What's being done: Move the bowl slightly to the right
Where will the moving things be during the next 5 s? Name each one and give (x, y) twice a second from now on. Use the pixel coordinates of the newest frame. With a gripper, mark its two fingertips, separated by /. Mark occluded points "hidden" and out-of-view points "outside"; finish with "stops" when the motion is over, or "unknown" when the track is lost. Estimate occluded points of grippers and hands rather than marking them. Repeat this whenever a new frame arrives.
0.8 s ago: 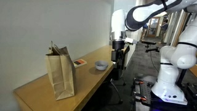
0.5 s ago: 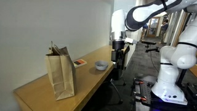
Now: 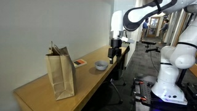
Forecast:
gray bowl: (102, 65) (102, 65) (102, 65) (102, 65) (102, 65) (101, 64) (100, 63) (100, 58) (100, 58) (99, 59) (98, 60)
gripper: (117, 62)/(112, 63) (114, 57)/(107, 56) (112, 62)/(105, 61) (111, 65)/(103, 64) (109, 66)/(104, 65) (107, 67)/(106, 67) (106, 64)/(106, 64) (106, 59)/(106, 59) (106, 60)/(106, 60) (105, 61)/(104, 61) (106, 60)/(102, 59)

